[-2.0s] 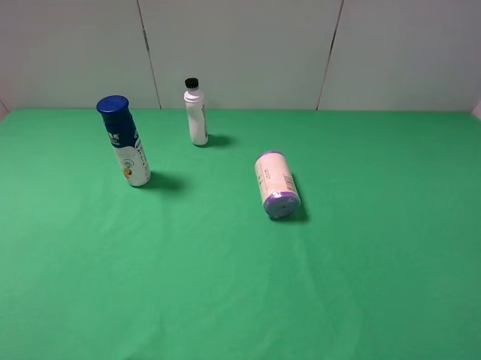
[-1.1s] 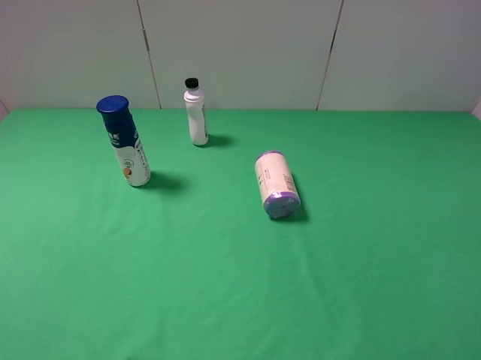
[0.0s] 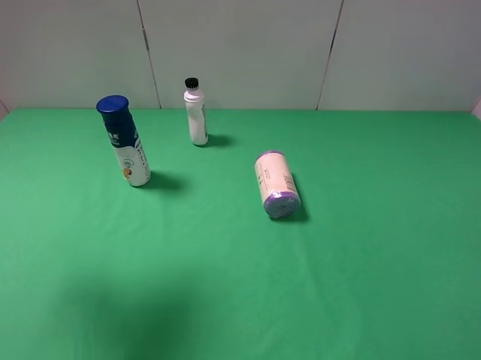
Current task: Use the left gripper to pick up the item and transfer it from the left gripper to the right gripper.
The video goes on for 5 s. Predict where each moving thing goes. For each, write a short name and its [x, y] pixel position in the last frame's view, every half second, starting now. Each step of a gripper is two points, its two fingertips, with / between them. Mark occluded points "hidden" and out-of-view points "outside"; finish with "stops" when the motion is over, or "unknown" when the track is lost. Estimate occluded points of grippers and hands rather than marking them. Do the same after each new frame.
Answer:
blue and white bottle: [125, 141] [125, 141] [125, 141] [125, 141] [125, 141] [125, 141] [125, 141] [125, 141] [123, 139] [121, 133] [126, 110]
left gripper: outside [14, 82]/[87, 84] [48, 104]/[113, 105] [79, 125]/[137, 130] [95, 127]/[149, 140] [93, 129]/[145, 142] [94, 135]/[143, 149] [102, 134]/[138, 145] [104, 134]/[132, 144] [101, 128]/[130, 138] [102, 105]/[135, 111]

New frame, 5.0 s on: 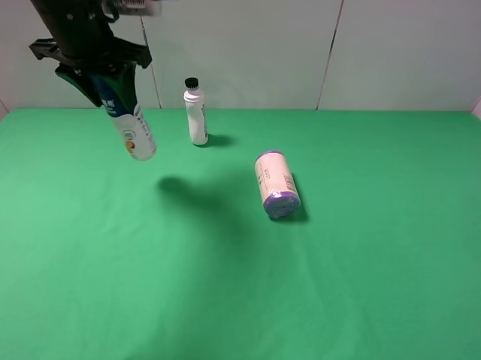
blue and white bottle: [123, 110] [161, 103] [200, 101] [241, 94] [279, 74] [298, 62] stops
left gripper: [99, 106]/[132, 112] [139, 98]/[171, 95] [176, 97]/[209, 94] [215, 92]/[250, 79] [249, 77]/[284, 49] [266, 69]/[299, 33] stops
right gripper: outside outside outside outside outside outside outside outside [309, 112]/[358, 37] [300, 117]/[348, 44] [286, 124]/[331, 55]

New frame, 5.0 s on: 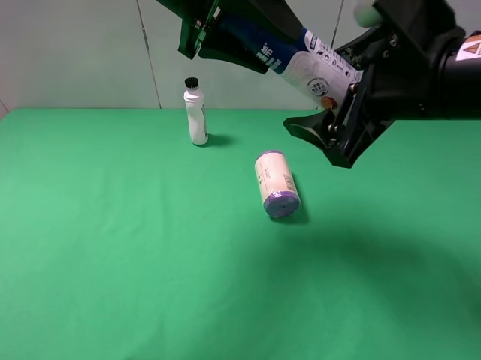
blue and white bottle: [296, 65] [295, 67] [289, 72] [290, 71] [290, 73] [292, 77] [296, 81] [297, 82] stops
left gripper: [266, 72]/[299, 36] [265, 73]/[298, 38] [261, 78]/[294, 46] [260, 78]/[294, 46] [261, 79]/[294, 47] [259, 79]/[301, 34] [257, 78]/[310, 15] [183, 48]/[243, 17] [86, 7]/[152, 25] outside outside
right gripper: [285, 124]/[329, 56] [280, 120]/[326, 58] [280, 120]/[326, 60] [287, 110]/[320, 66] [289, 110]/[319, 70] [289, 116]/[318, 76] [289, 124]/[317, 83] stops

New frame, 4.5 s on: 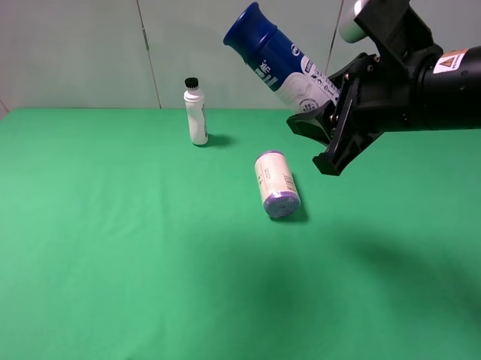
blue and white bottle: [298, 79] [299, 78] [299, 78] [300, 77] [301, 78] [309, 90] [358, 102] [369, 146] [366, 180] [365, 195] [365, 195]
right gripper: [288, 123]/[317, 83] [288, 123]/[317, 84] [287, 122]/[317, 84] [287, 122]/[316, 85] [286, 123]/[316, 88] [295, 131]/[323, 103] [339, 136]/[361, 118] [351, 170]/[371, 152] [351, 199]/[370, 181] [350, 211]/[370, 193] [350, 212]/[372, 193]

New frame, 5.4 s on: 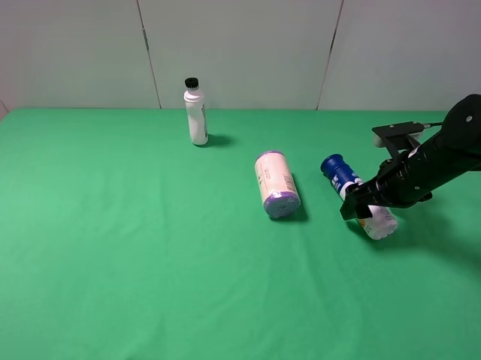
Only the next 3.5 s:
right gripper: [343, 216]/[380, 190] [345, 210]/[382, 185] [370, 174]/[401, 153] [413, 165]/[451, 138] outside outside outside outside

